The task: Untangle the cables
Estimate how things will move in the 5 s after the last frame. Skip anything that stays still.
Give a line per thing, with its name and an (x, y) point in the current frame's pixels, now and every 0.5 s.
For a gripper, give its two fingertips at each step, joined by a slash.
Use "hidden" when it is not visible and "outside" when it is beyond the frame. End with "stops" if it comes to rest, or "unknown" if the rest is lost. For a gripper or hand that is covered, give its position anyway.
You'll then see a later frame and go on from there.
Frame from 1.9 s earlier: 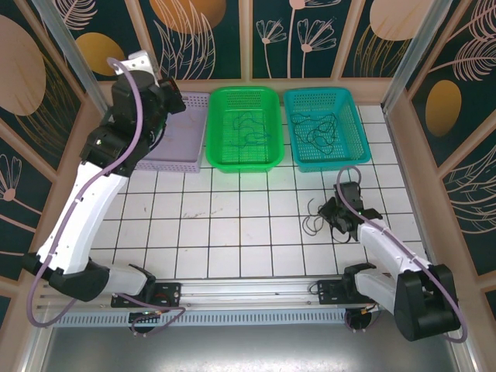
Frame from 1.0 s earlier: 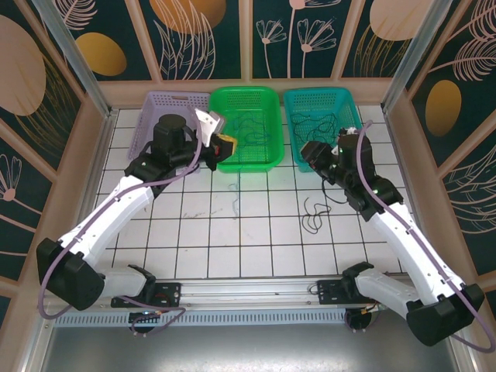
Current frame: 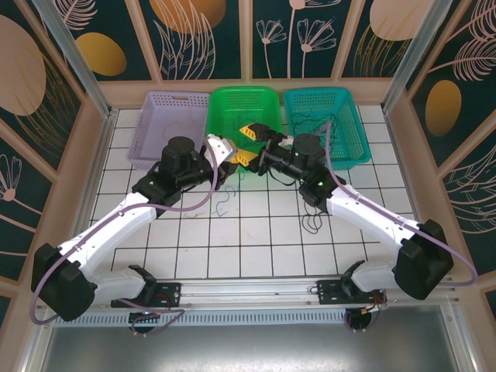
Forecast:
blue cable: (231, 191) (235, 184) (252, 178) (279, 183) (278, 179) (279, 179) (280, 179) (280, 179) (280, 181) (281, 179) (281, 163)
robot's left gripper: (240, 159)/(240, 160) (239, 165)/(240, 166) (229, 157)/(240, 166) (230, 197)/(236, 194) (246, 194)/(254, 190) (252, 192)/(260, 190) (255, 192)/(262, 191) (248, 193)/(259, 193) (242, 200)/(254, 200) (249, 198)/(250, 198) (242, 213)/(242, 213)
robot's right gripper: (241, 130)/(236, 150) (244, 122)/(242, 126) (259, 107)/(259, 107) (287, 147)/(287, 147) (289, 132)/(289, 132) (289, 133)/(289, 133) (291, 134)/(291, 135) (291, 135)/(291, 135) (292, 137)/(292, 137) (293, 140)/(293, 141) (311, 76)/(311, 77)

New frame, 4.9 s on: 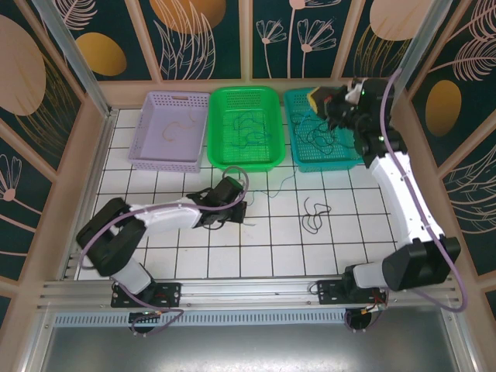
blue cable: (282, 166) (276, 153) (259, 130) (251, 136) (250, 146) stops
black cable: (315, 216) (315, 216) (315, 216) (315, 216) (315, 216) (315, 216) (315, 216) (315, 216) (315, 216) (312, 213) (300, 186)
robot's left gripper: (242, 211)/(242, 211) (246, 211)/(247, 211) (242, 133)/(243, 133) (227, 142)/(242, 138) (216, 123)/(231, 117) (221, 141)/(233, 135) (253, 185)/(262, 184) (252, 185)/(262, 184) (247, 185)/(257, 185) (246, 186)/(256, 185) (243, 180)/(254, 178)
robot's right gripper: (309, 95)/(309, 96) (302, 45)/(302, 46) (269, 30)/(269, 30) (250, 77)/(254, 86) (273, 59)/(284, 76) (264, 103)/(274, 111) (317, 193)/(325, 201) (306, 203)/(317, 210) (303, 200)/(311, 206) (306, 200)/(306, 200) (304, 155)/(304, 155)

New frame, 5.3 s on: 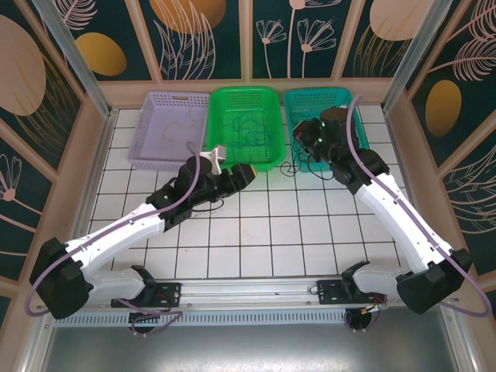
black cable: (293, 160) (281, 154) (277, 159) (278, 159) (286, 158) (294, 158) (296, 148) (292, 145) (277, 154) (264, 162) (265, 157)
robot's left gripper: (245, 178)/(255, 172) (262, 176)/(267, 160) (269, 178)/(269, 159) (270, 173)/(271, 172) (272, 182)/(272, 181) (278, 198)/(278, 198) (275, 201)/(276, 202) (248, 154)/(271, 165) (255, 118)/(280, 131) (258, 114)/(265, 117) (261, 114)/(262, 114)
robot's right gripper: (298, 129)/(298, 129) (284, 124)/(285, 124) (281, 128)/(281, 129) (281, 133)/(281, 133) (313, 100)/(313, 100) (326, 81)/(326, 81) (322, 74)/(322, 74) (295, 82)/(295, 82) (271, 92)/(271, 92) (259, 100)/(259, 101) (261, 100)/(263, 102)

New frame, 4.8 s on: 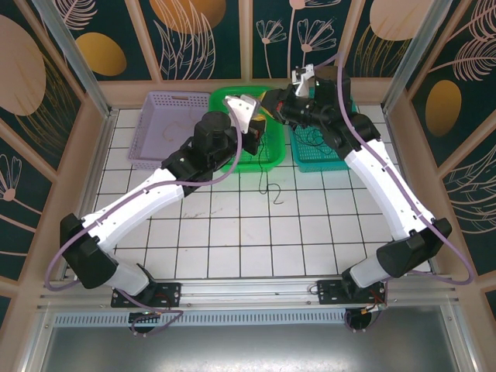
black cable: (266, 164) (263, 148) (262, 142) (262, 137) (256, 129) (241, 129) (225, 133) (223, 151) (260, 134) (290, 129) (316, 129)
robot's left gripper: (262, 117)/(263, 118) (254, 90)/(255, 91) (253, 75)/(254, 75) (254, 76)/(255, 76) (244, 66)/(245, 66) (210, 35)/(211, 34) (215, 37)/(216, 36) (207, 60)/(208, 59) (237, 65)/(238, 65) (290, 68)/(290, 68) (300, 97)/(308, 86)
robot's right gripper: (259, 102)/(259, 102) (294, 106)/(301, 116) (272, 176)/(281, 180) (263, 177)/(272, 179) (262, 181)/(263, 181) (248, 211)/(249, 211) (234, 218)/(234, 218) (244, 217)/(244, 217) (272, 192)/(272, 192) (321, 158)/(321, 158) (337, 146)/(337, 146)

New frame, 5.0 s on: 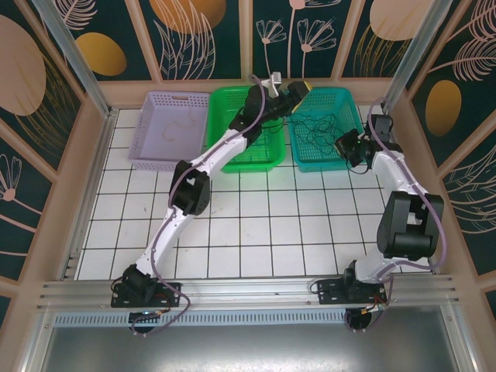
black cable: (316, 129) (326, 129) (330, 118) (317, 98) (320, 133) (322, 140) stops
robot's left gripper: (299, 97)/(308, 86) (285, 85)/(297, 74) (256, 105)/(273, 98) (246, 135)/(263, 129) (241, 138)/(257, 131) (237, 138)/(253, 131) (191, 145)/(214, 134) (130, 196)/(161, 189) (128, 194)/(157, 186) (131, 169)/(159, 163) (129, 180)/(156, 173)
robot's right gripper: (337, 145)/(337, 146) (363, 135)/(363, 135) (374, 67)/(374, 68) (351, 66)/(351, 66) (328, 134)/(328, 134) (332, 125)/(339, 137) (332, 112)/(353, 130) (338, 183)/(364, 193) (341, 178)/(367, 185) (338, 172)/(363, 177) (337, 169)/(362, 174)

